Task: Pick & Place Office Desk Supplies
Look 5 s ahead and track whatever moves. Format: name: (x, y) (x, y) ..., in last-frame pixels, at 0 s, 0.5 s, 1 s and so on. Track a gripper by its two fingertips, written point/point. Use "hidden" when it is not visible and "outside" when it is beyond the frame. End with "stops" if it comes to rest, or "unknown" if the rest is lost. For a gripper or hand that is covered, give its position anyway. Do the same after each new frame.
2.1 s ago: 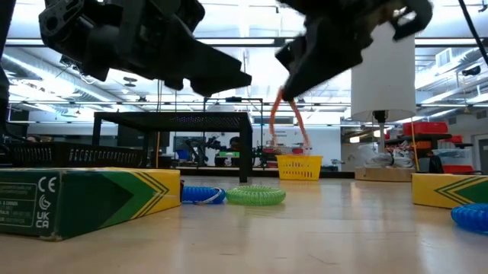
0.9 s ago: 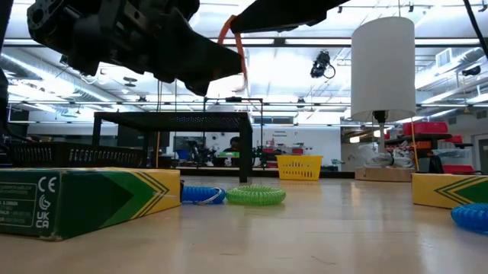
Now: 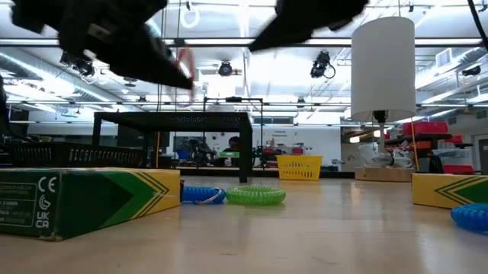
orange rubber band: (182, 77) (114, 123) (104, 132) (94, 141) hidden hidden hidden hidden hidden hidden hidden
green spiral wrist coil: (256, 196) (256, 196) (256, 196) (256, 196) (256, 196) (256, 196) (256, 196) (256, 196) (257, 196) (253, 194) (237, 132)
robot's left gripper: (193, 86)/(193, 86) (121, 129)/(121, 129) (93, 146)/(93, 146) (81, 152)/(81, 152) (88, 148)/(89, 150) (163, 104)/(164, 101) (206, 28)/(202, 17) (227, 37)/(225, 33) (174, 61)/(167, 55) (163, 63)/(157, 58) (163, 63)/(157, 59)
robot's right gripper: (260, 37)/(248, 48) (322, 117)/(307, 119) (319, 126)/(307, 126) (330, 131)/(318, 132) (329, 131)/(318, 132) (315, 130)/(304, 132) (281, 162)/(271, 162) (264, 163)/(254, 166) (263, 193)/(252, 192) (250, 200)/(249, 199) (239, 157)/(239, 157)

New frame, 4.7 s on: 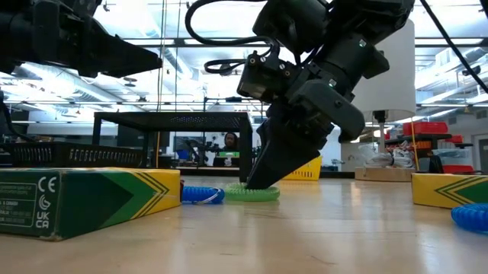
green spiral wrist coil: (252, 193) (228, 92) (251, 101) (273, 111) (293, 128) (302, 145) hidden hidden hidden hidden hidden
robot's right gripper: (251, 201)/(250, 201) (228, 93)/(228, 94) (223, 1)/(223, 1) (260, 82)/(260, 82) (297, 121)/(298, 121) (302, 148)/(304, 148) (295, 148)/(302, 146) (278, 145)/(278, 146) (346, 121)/(328, 131) (414, 98)/(368, 120) (486, 193)/(410, 192)

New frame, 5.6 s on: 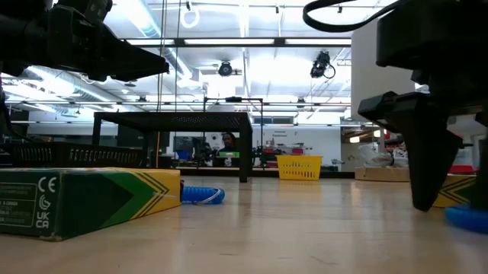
blue spiral wrist coil: (477, 218) (384, 199) (294, 135) (224, 62) (212, 79) (250, 104) (286, 128) (298, 145) hidden hidden hidden
robot's right gripper: (452, 230)/(405, 214) (367, 206)/(365, 205) (287, 148)/(287, 147) (206, 41)/(206, 41) (208, 76)/(208, 76) (262, 89)/(263, 89) (292, 123)/(292, 123) (307, 150)/(307, 150) (307, 154)/(309, 153) (299, 153)/(307, 148) (274, 138)/(276, 137)

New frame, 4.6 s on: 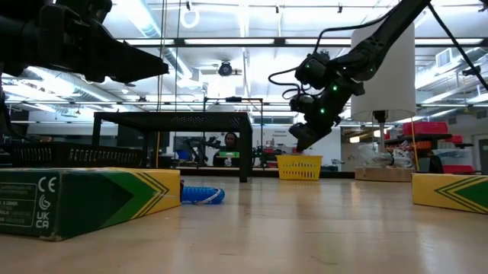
blue spiral wrist coil: (199, 195) (199, 195) (199, 195) (199, 195) (197, 195) (208, 190) (228, 156) (231, 87) (254, 85) (283, 120) (291, 148)
robot's right gripper: (297, 151)/(305, 146) (271, 135)/(272, 135) (251, 98)/(249, 108) (209, 149)/(209, 152) (198, 196)/(198, 190) (210, 199)/(210, 199) (230, 158)/(230, 157) (217, 68)/(217, 68) (258, 89)/(258, 89) (287, 119)/(287, 119) (296, 152)/(296, 152)

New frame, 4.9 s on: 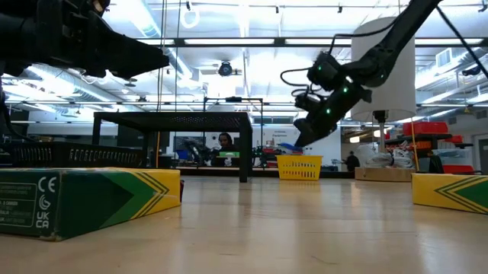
robot's left gripper: (170, 61)/(162, 55) (170, 60)/(162, 55) (151, 43)/(150, 41) outside (147, 27)/(130, 14) (153, 45)/(139, 34) (134, 47)/(125, 37) (136, 58)/(131, 49) stops
robot's right gripper: (295, 147)/(295, 147) (297, 154)/(299, 153) (291, 154)/(297, 153) (285, 150)/(290, 149) (284, 150)/(289, 148) (286, 150)/(291, 149) (289, 153)/(293, 153) (325, 127)/(320, 132) (465, 87)/(447, 102) outside outside

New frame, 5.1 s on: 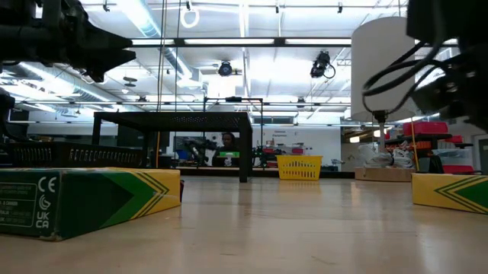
blue plastic basket: hidden hidden (379, 169) (379, 169) (379, 169) (351, 168) (313, 167) (314, 166) (320, 156) (308, 167) (306, 167)
robot's right gripper: outside (415, 173)/(415, 173) (331, 158)/(331, 158) (326, 140)/(326, 140) (426, 145)/(426, 145) (399, 159)/(399, 159) (334, 143)/(334, 143) (328, 139)/(328, 139) (361, 154)/(361, 154) (379, 148)/(379, 148) (336, 152)/(336, 152)

